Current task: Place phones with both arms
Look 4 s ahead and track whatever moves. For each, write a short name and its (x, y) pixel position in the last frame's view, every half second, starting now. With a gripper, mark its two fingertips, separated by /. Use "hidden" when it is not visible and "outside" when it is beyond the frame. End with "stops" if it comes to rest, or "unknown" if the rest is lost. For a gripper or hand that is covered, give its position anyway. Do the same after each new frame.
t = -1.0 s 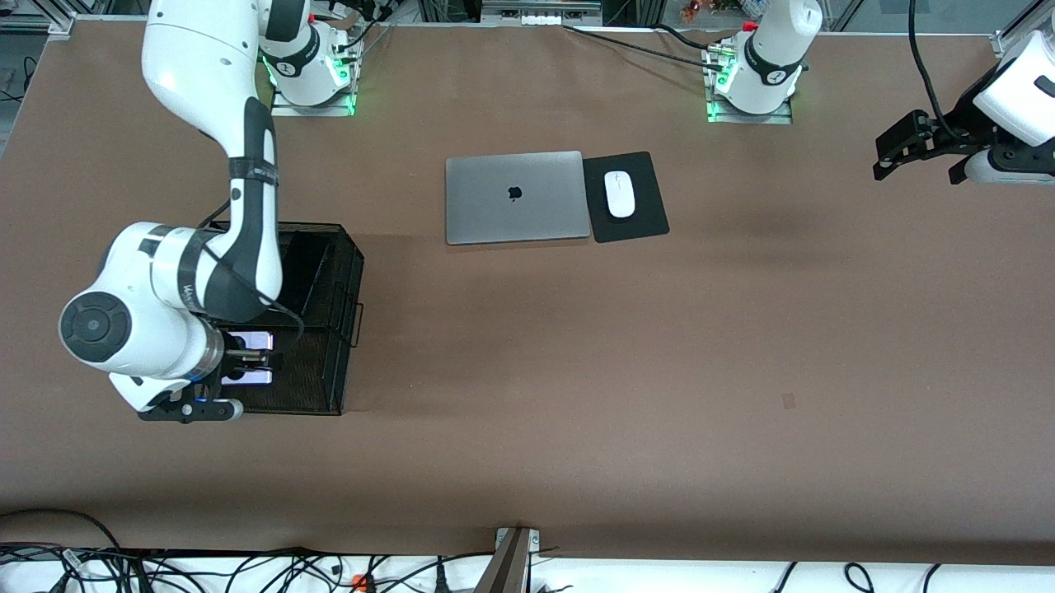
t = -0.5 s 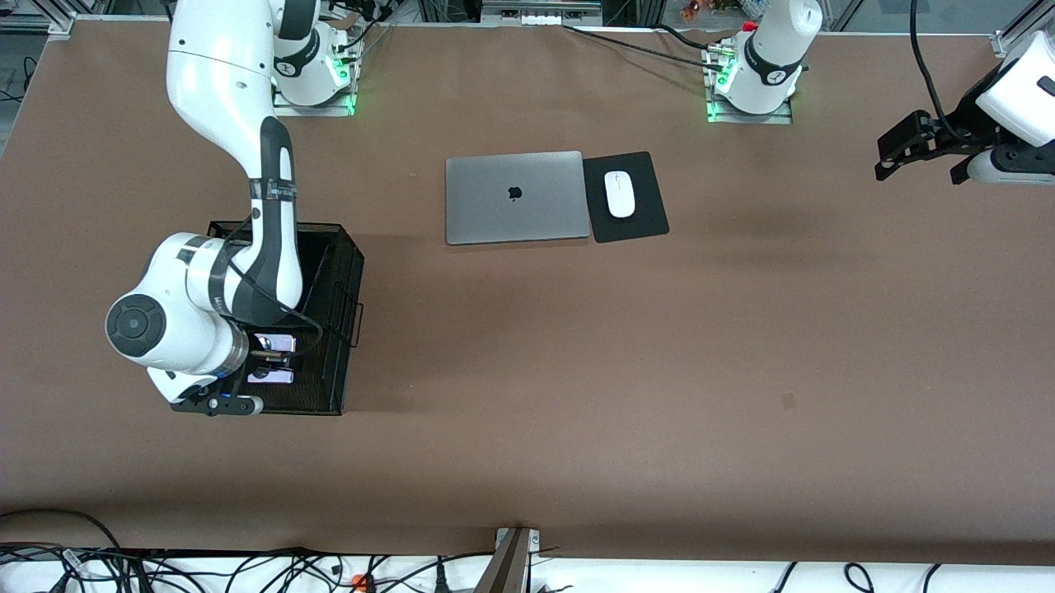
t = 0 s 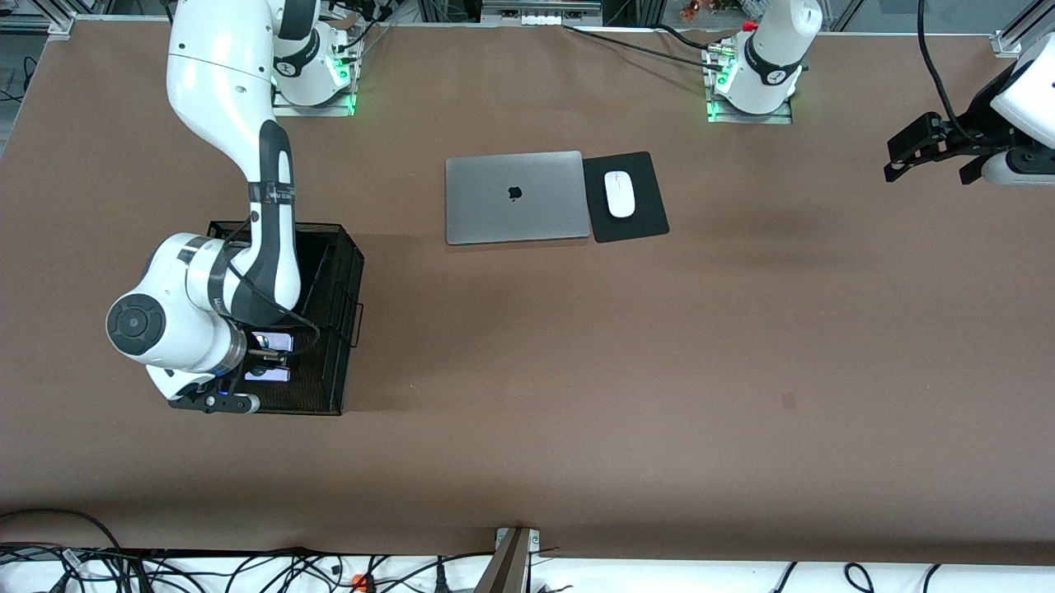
robot's right gripper: (250, 361)/(290, 365) (249, 356)/(288, 361) (236, 361)/(282, 368) (219, 348)/(267, 355) (159, 293)/(207, 302) (108, 264)/(157, 273) (103, 266)/(152, 272) (85, 259)/(143, 260) (99, 261)/(155, 263)

